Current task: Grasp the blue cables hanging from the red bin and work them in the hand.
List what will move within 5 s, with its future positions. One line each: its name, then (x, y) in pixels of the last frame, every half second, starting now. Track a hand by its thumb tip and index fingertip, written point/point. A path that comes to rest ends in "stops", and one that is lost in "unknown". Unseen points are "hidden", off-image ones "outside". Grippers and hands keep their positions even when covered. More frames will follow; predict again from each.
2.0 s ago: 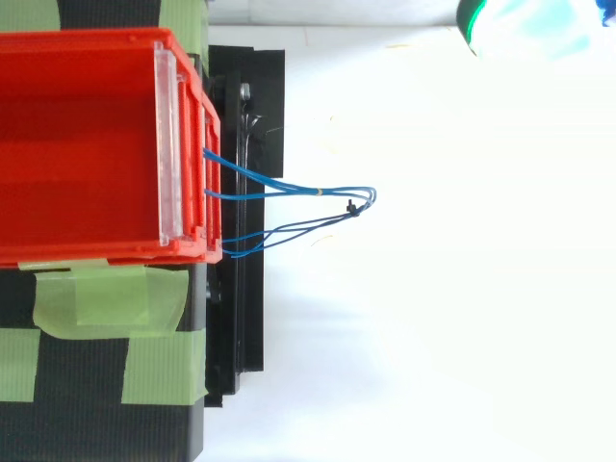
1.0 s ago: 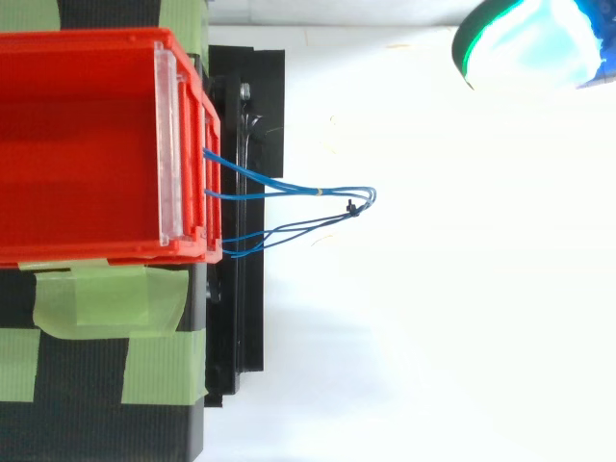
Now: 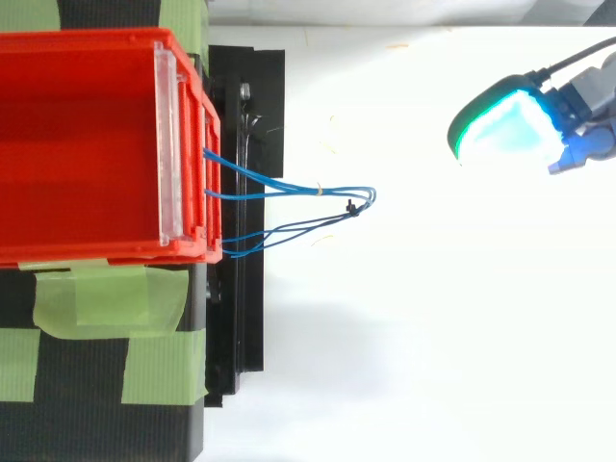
blue cable bundle: (292, 200) (292, 200) (288, 195) (286, 193) (290, 198) (301, 202) (317, 206) (346, 207) (355, 198) stops
robot hand: (614, 236)/(468, 159) (614, 236)/(466, 163) (562, 230)/(407, 156) (514, 219)/(362, 144) (484, 204)/(351, 125) (443, 217)/(323, 139) (395, 249)/(284, 174) (430, 317)/(297, 229) (449, 322)/(325, 252) (446, 317)/(332, 262) (446, 315)/(334, 264)

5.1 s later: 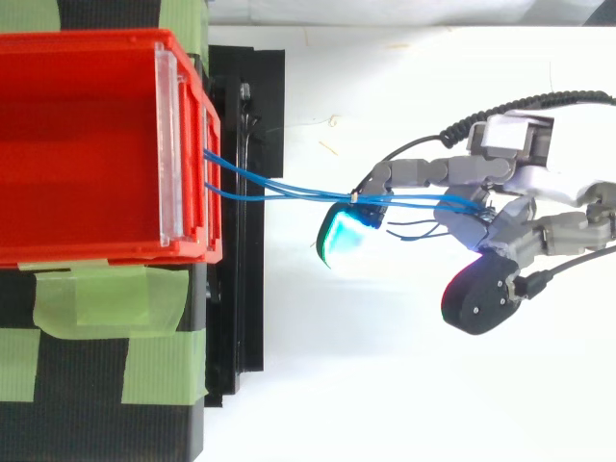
robot hand: (446, 315)/(334, 264) (446, 315)/(334, 264) (446, 315)/(334, 264) (446, 315)/(334, 264) (446, 315)/(334, 264) (446, 315)/(334, 264) (446, 315)/(334, 264) (446, 315)/(334, 264) (446, 314)/(334, 263) (443, 309)/(343, 260) (427, 299)/(344, 251)

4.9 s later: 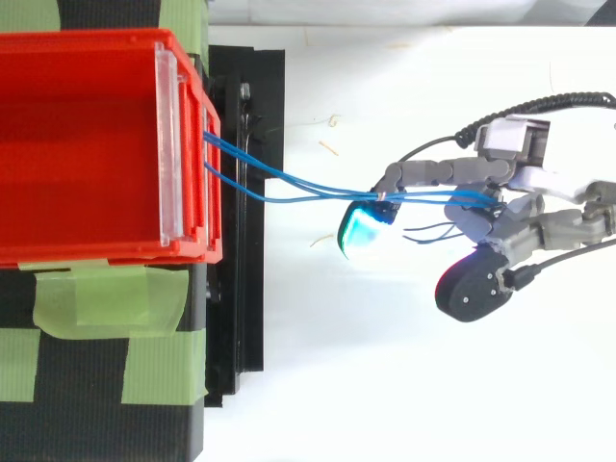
blue cable bundle: (364, 195) (351, 191) (352, 177) (361, 143) (370, 109) (373, 67) (373, 75) (370, 77) (365, 76) (353, 67) (352, 62)
robot hand: (440, 302)/(354, 256) (377, 287)/(305, 232) (358, 254)/(301, 217) (383, 176)/(333, 176) (408, 98)/(365, 136) (419, 16)/(380, 80) (398, 51)/(392, 95) (379, 71)/(389, 98) (363, 79)/(378, 94) (342, 72)/(358, 78) (343, 66)/(355, 67)

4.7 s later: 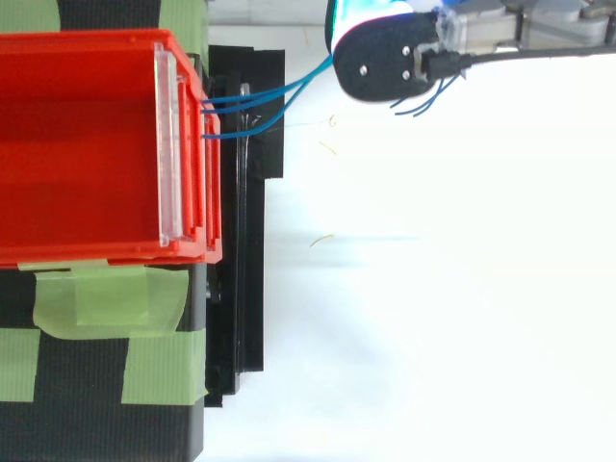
blue cable bundle: (346, 63) (355, 62) (362, 61) (363, 60) (349, 70) (366, 116) (364, 120) (362, 119) (361, 119) (359, 126) (358, 133)
robot hand: (334, 67)/(348, 69) (348, 65)/(360, 66) (357, 62)/(369, 63) (345, 56)/(364, 58) (326, 64)/(345, 69) (336, 129)/(349, 125) (316, 128)/(340, 131) (319, 133)/(338, 127) (317, 147)/(334, 123) (313, 153)/(327, 131) (308, 156)/(321, 137)

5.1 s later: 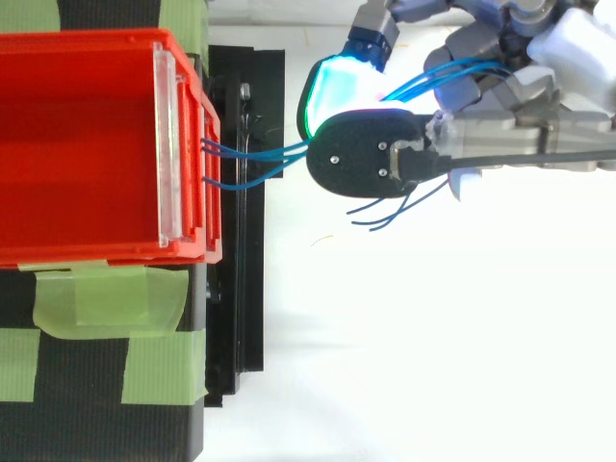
blue cable bundle: (358, 134) (367, 133) (375, 132) (377, 135) (378, 138) (387, 158) (391, 168) (392, 173) (391, 177) (392, 184) (393, 189)
robot hand: (307, 156)/(320, 138) (307, 150)/(305, 128) (306, 143)/(290, 117) (327, 174)/(299, 129) (347, 205)/(309, 142) (358, 203)/(332, 166) (363, 201)/(344, 179) (364, 200)/(347, 185) (360, 209)/(345, 191) (362, 224)/(342, 201) (367, 238)/(341, 208)

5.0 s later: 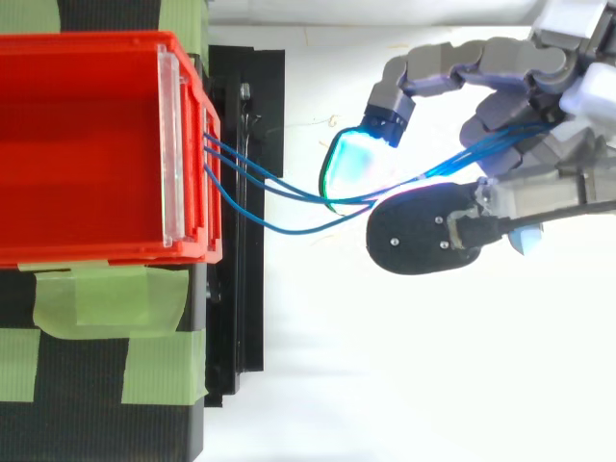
blue cable bundle: (393, 189) (391, 185) (392, 185) (392, 184) (392, 183) (392, 187) (394, 168) (396, 128) (390, 110) (380, 94) (380, 95)
robot hand: (367, 238)/(341, 208) (360, 225)/(341, 201) (367, 231)/(343, 207) (361, 224)/(344, 205) (369, 239)/(344, 207) (375, 243)/(351, 218) (379, 215)/(361, 202) (375, 168)/(367, 156) (352, 147)/(349, 127) (324, 123)/(323, 95) (327, 124)/(316, 86)

